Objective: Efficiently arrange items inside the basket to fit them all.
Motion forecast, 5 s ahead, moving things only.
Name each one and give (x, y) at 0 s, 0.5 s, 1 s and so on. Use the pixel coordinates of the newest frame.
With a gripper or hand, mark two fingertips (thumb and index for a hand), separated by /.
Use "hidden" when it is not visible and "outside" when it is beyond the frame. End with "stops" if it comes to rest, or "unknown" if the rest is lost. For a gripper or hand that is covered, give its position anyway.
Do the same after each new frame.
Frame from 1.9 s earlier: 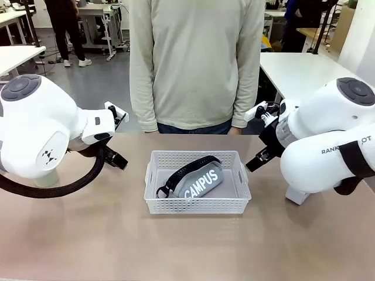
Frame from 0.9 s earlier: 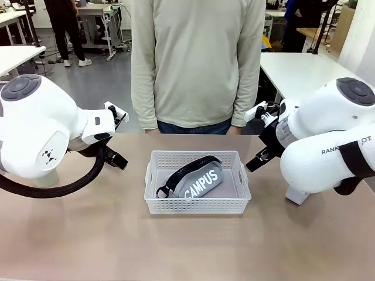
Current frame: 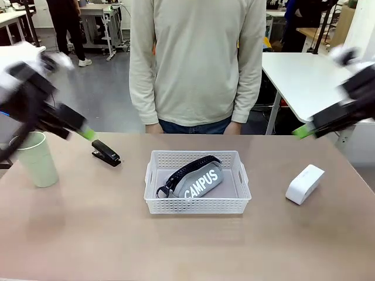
gray CAMPUS pencil pouch: (196, 179) (197, 177) (201, 168) (219, 175) (225, 178) stops
hand on the left: (163, 140)/(159, 148) (178, 117)/(177, 123) (196, 138)/(184, 146) (225, 165)/(215, 179) (223, 153)/(212, 166) (199, 143)/(189, 154) (166, 143)/(160, 151) (151, 144)/(146, 151) (151, 145)/(147, 152) (159, 144)/(155, 151) (159, 145)/(155, 153)
hand on the right: (224, 139)/(228, 146) (214, 118)/(215, 126) (207, 130)/(214, 140) (215, 140)/(225, 150) (222, 132)/(232, 141) (223, 130)/(231, 138) (221, 134)/(226, 141) (222, 136)/(226, 143) (224, 136)/(227, 143) (229, 139)/(232, 146) (229, 142)/(233, 149)
robot's left gripper: (91, 136)/(69, 135) outside outside outside stops
robot's right gripper: (316, 136)/(300, 134) outside outside outside outside outside (357, 175)/(327, 167) (346, 166)/(315, 165) (344, 167)/(314, 166) (344, 167)/(317, 172) (331, 157)/(329, 178)

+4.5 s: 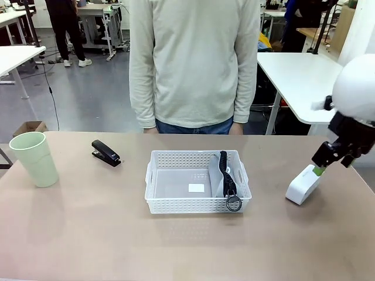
white rectangular digital clock: (305, 184) (305, 184) (305, 184) (305, 184) (305, 184) (305, 184) (305, 184) (304, 183) (303, 183) (309, 177) (335, 149)
robot's right gripper: (344, 167)/(317, 172) (331, 157)/(329, 178) (303, 151)/(320, 173) (300, 154)/(320, 175) (298, 162)/(320, 182) (293, 177)/(316, 194) (290, 181)/(313, 197) (297, 188)/(307, 195) (296, 186)/(310, 195) (298, 184)/(312, 193) (330, 150)/(343, 163)

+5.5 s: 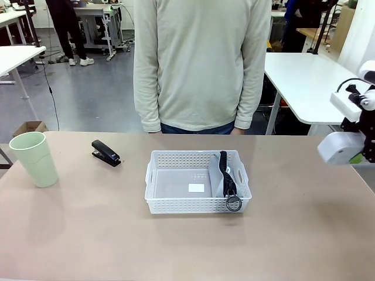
white rectangular digital clock: (346, 148) (340, 156) (275, 152) (212, 148) (194, 154) (188, 160) (189, 170) (189, 176) stops
hand on the left: (163, 148)/(159, 155) (163, 147)/(159, 154) (162, 147)/(158, 154) (161, 148)/(156, 155) (161, 148)/(156, 155) (161, 148)/(156, 155) (161, 148)/(156, 155) (161, 148)/(157, 155) (161, 147)/(157, 154) (162, 147)/(157, 154) (165, 140)/(162, 147)
hand on the right: (230, 145)/(234, 152) (229, 144)/(233, 151) (228, 144)/(232, 151) (227, 145)/(231, 152) (227, 145)/(231, 152) (227, 145)/(231, 152) (227, 145)/(231, 152) (228, 145)/(232, 152) (228, 145)/(232, 152) (228, 144)/(232, 151) (224, 138)/(227, 145)
robot's right gripper: (340, 149)/(351, 163) (334, 157)/(345, 171) (272, 154)/(283, 167) (198, 155)/(197, 166) (190, 158)/(187, 168) (190, 162)/(186, 172) (189, 170)/(189, 180) (189, 173)/(190, 183) (189, 170)/(190, 185) (190, 165)/(190, 182) (215, 152)/(205, 160)

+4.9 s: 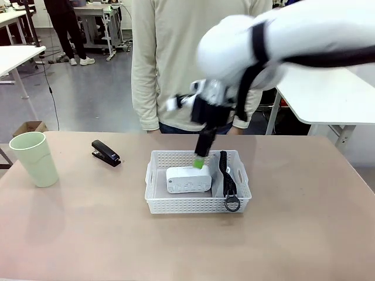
white rectangular digital clock: (189, 179) (189, 179) (194, 179) (199, 180) (204, 180) stops
hand on the left: (162, 146)/(158, 153) (179, 117)/(180, 122) (170, 121)/(171, 126) (161, 124)/(161, 130) (153, 128)/(151, 134) outside outside outside outside (151, 144)/(146, 151) (158, 142)/(154, 149)
hand on the right: (227, 143)/(231, 150) (209, 115)/(210, 122) (210, 120)/(213, 126) (212, 125)/(216, 131) (214, 130)/(218, 135) (213, 136)/(217, 143) (217, 142)/(221, 149) (219, 140)/(222, 147) (215, 139)/(219, 146) (216, 140)/(220, 147) (223, 140)/(227, 148)
robot's right gripper: (204, 157)/(197, 168) (290, 166)/(292, 152) (296, 169)/(300, 154) (296, 169)/(300, 154) (307, 179)/(317, 162) (368, 168)/(373, 140) outside outside stops

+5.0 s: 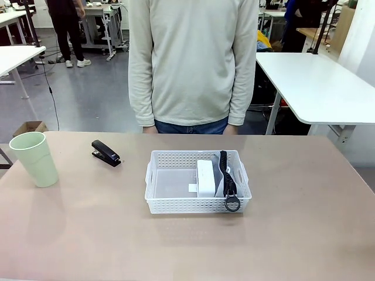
hand on the right: (223, 140)/(227, 148) (225, 140)/(229, 147) (226, 140)/(230, 147) (226, 141)/(230, 148) (227, 143)/(232, 150) stops
robot's left gripper: outside outside outside outside (27, 117)/outside (93, 141)/(59, 144) (97, 142)/(65, 146) (113, 144)/(85, 144) (118, 150)/(92, 150) (119, 152)/(94, 152) (120, 150)/(95, 150)

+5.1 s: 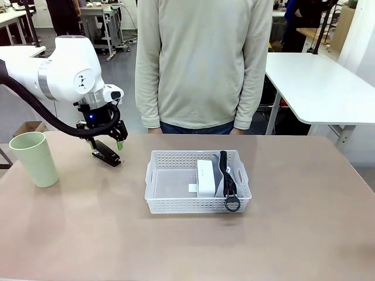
black stapler: (106, 153) (106, 153) (106, 153) (106, 153) (106, 153) (106, 153) (106, 153) (106, 153) (106, 153) (106, 153) (93, 113)
robot's left gripper: (120, 148)/(96, 147) (105, 155)/(96, 141) (93, 153)/(106, 138) (93, 148)/(112, 135) (90, 154)/(110, 143) (95, 156)/(115, 146) (94, 161)/(113, 151) (98, 159)/(112, 152) (100, 158)/(108, 154) (99, 157)/(108, 154) (84, 122)/(92, 116)

